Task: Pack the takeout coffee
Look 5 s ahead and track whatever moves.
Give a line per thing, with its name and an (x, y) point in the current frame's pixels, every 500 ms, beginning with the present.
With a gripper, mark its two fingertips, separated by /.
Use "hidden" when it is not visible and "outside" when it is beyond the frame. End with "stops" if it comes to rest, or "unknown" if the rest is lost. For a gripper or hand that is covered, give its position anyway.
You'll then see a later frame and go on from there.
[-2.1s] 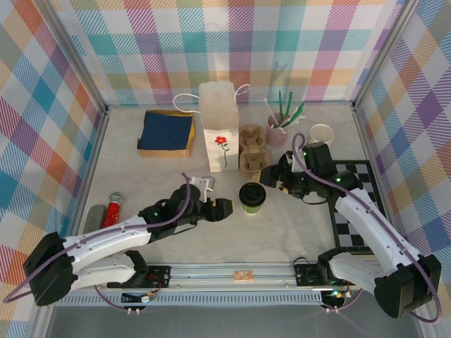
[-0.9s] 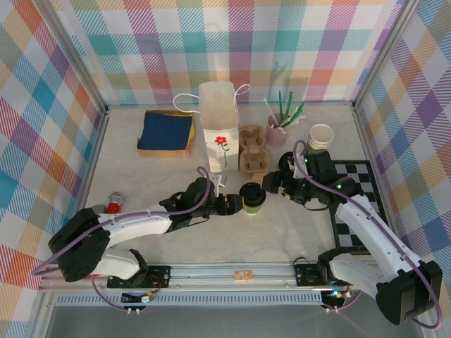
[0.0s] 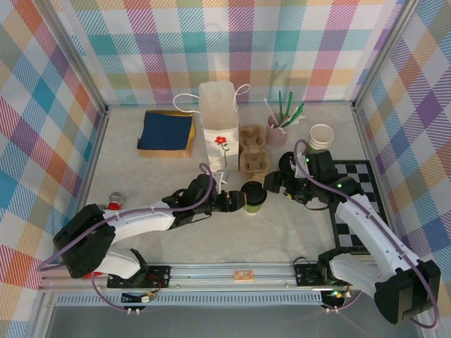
green coffee cup with black lid: (254, 197) (254, 197) (254, 197) (254, 197) (254, 197) (253, 197) (252, 196) (252, 196) (251, 199) (250, 203) (249, 206)
robot's left gripper: (233, 197)/(245, 197) (234, 192)/(247, 192) (236, 194)/(249, 194) (238, 194)/(250, 194) (238, 195)/(250, 195) (238, 196)/(249, 196) (238, 197)/(248, 196) (237, 196)/(248, 196) (233, 195)/(243, 194) (231, 188)/(241, 187) (232, 178)/(245, 177)
robot's right gripper: (264, 184)/(283, 192) (261, 183)/(277, 190) (259, 183)/(274, 190) (259, 185)/(272, 191) (258, 187)/(270, 193) (257, 187)/(266, 192) (256, 188)/(263, 191) (256, 188)/(262, 192) (256, 190)/(263, 193) (254, 195)/(262, 198) (257, 200)/(270, 205)

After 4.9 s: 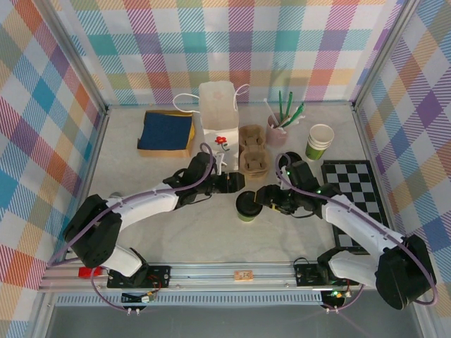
robot's left gripper: (232, 181)/(244, 180) (222, 180)/(235, 180) (220, 205)/(234, 203) (227, 207)/(241, 204) (230, 205)/(242, 202) (232, 201)/(241, 198) (234, 193)/(243, 191) (235, 194)/(243, 192) (232, 194)/(243, 192) (227, 194)/(243, 191) (224, 191)/(242, 189)
robot's right gripper: (256, 200)/(268, 206) (253, 191)/(268, 196) (249, 190)/(263, 192) (252, 195)/(263, 196) (253, 195)/(260, 196) (257, 200)/(262, 201) (258, 200)/(263, 202) (258, 200)/(263, 202) (257, 199)/(265, 202) (256, 200)/(268, 204) (257, 198)/(270, 203)

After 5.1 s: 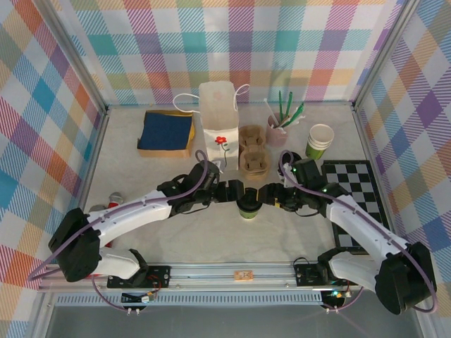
robot's left gripper: (224, 190)/(241, 188) (222, 198)/(238, 197) (225, 198)/(240, 197) (227, 198)/(241, 196) (229, 197)/(240, 196) (230, 198)/(241, 196) (229, 197)/(241, 196) (228, 193)/(244, 191) (222, 185)/(237, 182) (201, 185)/(214, 179) (221, 197)/(232, 191)
robot's right gripper: (257, 198)/(270, 203) (255, 203)/(267, 207) (254, 203)/(266, 206) (253, 202)/(265, 206) (253, 202)/(264, 206) (253, 204)/(262, 207) (253, 202)/(262, 205) (253, 196)/(266, 201) (257, 183)/(272, 187) (266, 175)/(286, 179) (268, 174)/(287, 178)

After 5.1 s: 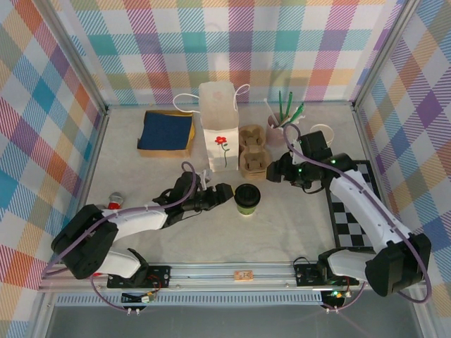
green coffee cup with black lid: (247, 199) (247, 199) (258, 199) (273, 201) (279, 201) stops
robot's left gripper: (224, 198)/(234, 192) (235, 199)/(244, 194) (245, 200)/(253, 195) (261, 197)/(269, 193) (266, 194)/(275, 191) (212, 167)/(222, 162) (176, 187)/(184, 179) (173, 190)/(180, 182) stops
robot's right gripper: (269, 176)/(288, 180) (271, 178)/(290, 182) (271, 178)/(290, 182) (272, 177)/(291, 181) (275, 176)/(296, 178) (262, 171)/(283, 157) (250, 174)/(259, 155) (246, 175)/(252, 161) (246, 177)/(251, 164) (248, 174)/(251, 167) (247, 170)/(247, 170)

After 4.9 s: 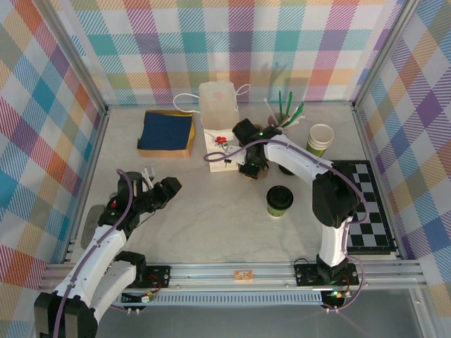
brown pulp cup carrier: (253, 149) (252, 149) (249, 150) (246, 155) (245, 159) stops
stack of brown pulp cup carriers: (253, 154) (252, 154) (249, 156) (246, 160) (245, 163) stops
robot's left gripper: (174, 191)/(181, 184) (174, 191)/(181, 184) (173, 189)/(180, 182) (172, 189)/(179, 182) (169, 190)/(177, 184) (193, 194)/(202, 190) (216, 182)/(225, 177) (222, 176)/(231, 172) (223, 178)/(232, 174) stops
robot's right gripper: (248, 171)/(248, 171) (246, 168)/(246, 168) (247, 146)/(247, 146) (245, 152)/(245, 152) (239, 157)/(240, 157) (241, 162)/(242, 162) (241, 167)/(241, 167) (239, 169)/(239, 169) (238, 170)/(238, 170) (239, 165)/(239, 165) (244, 154)/(244, 154)

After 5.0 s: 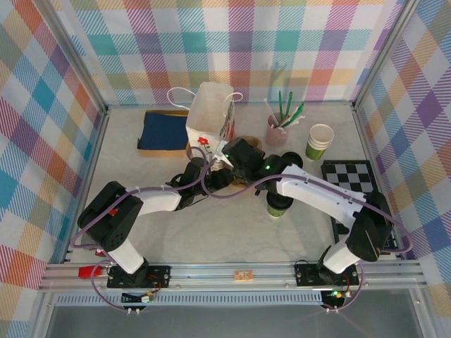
brown pulp cup carrier: (246, 159) (247, 158) (248, 156) (249, 155) (252, 152) (255, 145) (260, 137) (264, 123) (258, 125) (253, 135) (248, 144)
robot's left gripper: (224, 180)/(233, 176) (224, 179)/(233, 175) (225, 178)/(234, 174) (225, 178)/(234, 174) (225, 178)/(233, 174) (225, 180)/(233, 176) (225, 180)/(233, 176) (223, 180)/(232, 176) (220, 182)/(232, 177) (215, 165)/(228, 160) (201, 169)/(214, 164)
robot's right gripper: (244, 154)/(244, 154) (245, 144)/(245, 144) (249, 142)/(249, 142) (255, 138)/(255, 138) (257, 134)/(257, 134) (261, 125)/(261, 125) (259, 125)/(259, 125) (262, 108)/(262, 108) (260, 109)/(260, 109) (238, 140)/(238, 140) (242, 146)/(242, 146)

